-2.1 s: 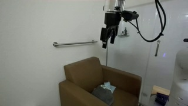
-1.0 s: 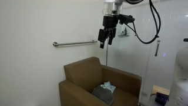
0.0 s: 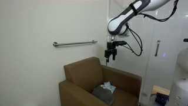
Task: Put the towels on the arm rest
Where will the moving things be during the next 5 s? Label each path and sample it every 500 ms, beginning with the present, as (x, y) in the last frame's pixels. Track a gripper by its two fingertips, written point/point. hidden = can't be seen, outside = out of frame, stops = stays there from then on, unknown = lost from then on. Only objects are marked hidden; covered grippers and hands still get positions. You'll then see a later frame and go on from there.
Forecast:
gripper: (114, 60)/(108, 62) (112, 65)/(106, 67) (111, 66)/(105, 68) (108, 67)/(102, 69) (104, 71)/(99, 73) (102, 82)/(97, 84) (104, 84)/(99, 86) (103, 85)/(98, 87) (104, 88)/(99, 89) (106, 93)/(101, 95) (104, 94)/(102, 95)

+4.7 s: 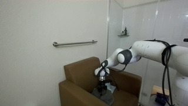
gray towel: (103, 95) (102, 95) (102, 93) (101, 90) (101, 86) (100, 81) (96, 76) (91, 73) (86, 71) (84, 75) (84, 82)
gripper: (105, 94)/(102, 96) (104, 93)/(102, 93) (103, 88)/(102, 88) (102, 84)/(101, 84) (102, 79)/(101, 80) (101, 74)/(100, 74) (97, 68)/(97, 68) (92, 63)/(92, 63) (87, 61)/(86, 62) (85, 66)/(84, 67) (85, 73)/(85, 74)

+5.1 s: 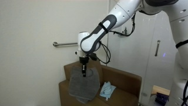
gray towel: (84, 84) (84, 89) (84, 91) stops
gripper: (85, 76)/(85, 76) (84, 82)/(84, 83) (84, 85)/(85, 86) (83, 85)/(85, 86) (81, 82)/(83, 85) (76, 76)/(78, 80) (74, 71)/(75, 77) (89, 67)/(87, 71) (104, 65)/(102, 68) (103, 66)/(101, 69) (101, 67)/(98, 70)

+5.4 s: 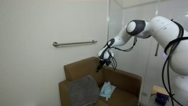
gripper: (100, 70)/(98, 72) (104, 75)/(102, 76) (104, 81)/(101, 82) (106, 83)/(102, 84) (106, 83)/(102, 84) (107, 84)/(102, 85) (110, 88)/(105, 90) (111, 89)/(106, 91) (110, 90)/(106, 92) (109, 91)/(106, 92) (106, 88)/(101, 90)

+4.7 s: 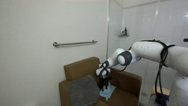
light blue towel: (108, 90) (108, 90) (108, 90) (108, 90) (108, 90) (108, 90) (108, 90) (108, 90) (108, 90) (105, 89) (102, 88)
gripper: (107, 89)/(104, 91) (105, 88)/(100, 91) (108, 91)/(103, 94) (108, 91)/(103, 94) (107, 91)/(103, 93) (105, 91)/(103, 93) (105, 92)/(104, 92) (105, 92)/(105, 92) (104, 89)/(104, 89) (100, 84)/(100, 84) (99, 80)/(98, 80)

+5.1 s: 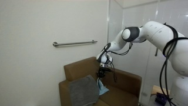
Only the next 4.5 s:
light blue towel: (101, 88) (102, 87) (101, 82) (102, 75) (103, 66) (96, 64) (89, 68) (89, 70) (86, 72) (84, 73)
gripper: (99, 81)/(99, 81) (101, 81)/(101, 81) (98, 76)/(98, 76) (102, 64)/(102, 64) (104, 54)/(104, 54) (95, 49)/(95, 49) (89, 56)/(89, 56) (86, 55)/(86, 55) (83, 56)/(83, 56) (81, 60)/(81, 60)

